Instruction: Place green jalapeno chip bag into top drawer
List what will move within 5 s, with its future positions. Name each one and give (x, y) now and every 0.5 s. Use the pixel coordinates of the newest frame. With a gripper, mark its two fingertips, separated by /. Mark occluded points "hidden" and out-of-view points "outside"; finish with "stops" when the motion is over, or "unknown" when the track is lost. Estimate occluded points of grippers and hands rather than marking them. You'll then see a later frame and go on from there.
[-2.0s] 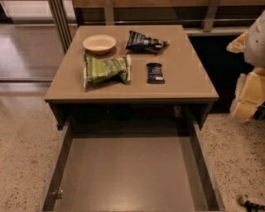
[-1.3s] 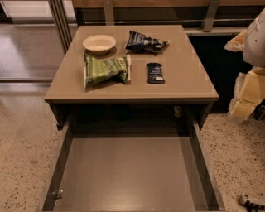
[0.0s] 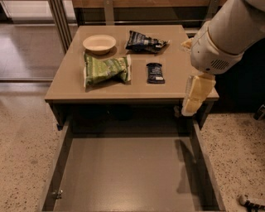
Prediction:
robot gripper with yellow fingers: (181, 46)/(187, 114) (179, 45)/(185, 113) (170, 43)/(178, 109) (160, 43)/(171, 104) (152, 41)/(163, 100) (142, 41)/(156, 97) (131, 38)/(146, 92) (120, 39)/(136, 90) (111, 40)/(127, 89) (105, 41)/(122, 89) (102, 43)/(119, 90)

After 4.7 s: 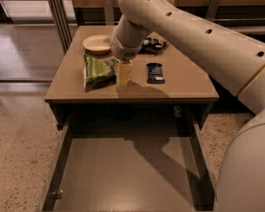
green jalapeno chip bag: (106, 70) (106, 70) (106, 70) (106, 70) (107, 70) (107, 70) (108, 71) (109, 71) (112, 72) (116, 74) (120, 77)
robot gripper with yellow fingers: (104, 41)/(120, 89) (101, 44)/(119, 91) (98, 46)/(116, 92) (95, 49)/(114, 92) (96, 56)/(110, 85) (98, 63)/(106, 79) (99, 64)/(105, 78) (101, 64)/(105, 75) (104, 63)/(109, 75) (109, 64)/(115, 76) (113, 64)/(120, 77)

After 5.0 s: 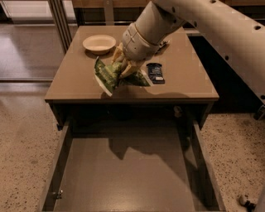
green jalapeno chip bag: (120, 77) (124, 86) (125, 98) (125, 112) (125, 125) (127, 130) (128, 135) (129, 146) (129, 157) (127, 160) (125, 163)
robot gripper with yellow fingers: (113, 64)/(120, 77) (116, 73)/(123, 87) (116, 85)/(125, 99) (116, 99)/(125, 113) (116, 113)/(125, 126) (116, 118)/(126, 130) (117, 123)/(127, 135) (118, 136)/(127, 147) (119, 147)/(127, 158) (117, 150)/(125, 161) (115, 154)/(122, 164)

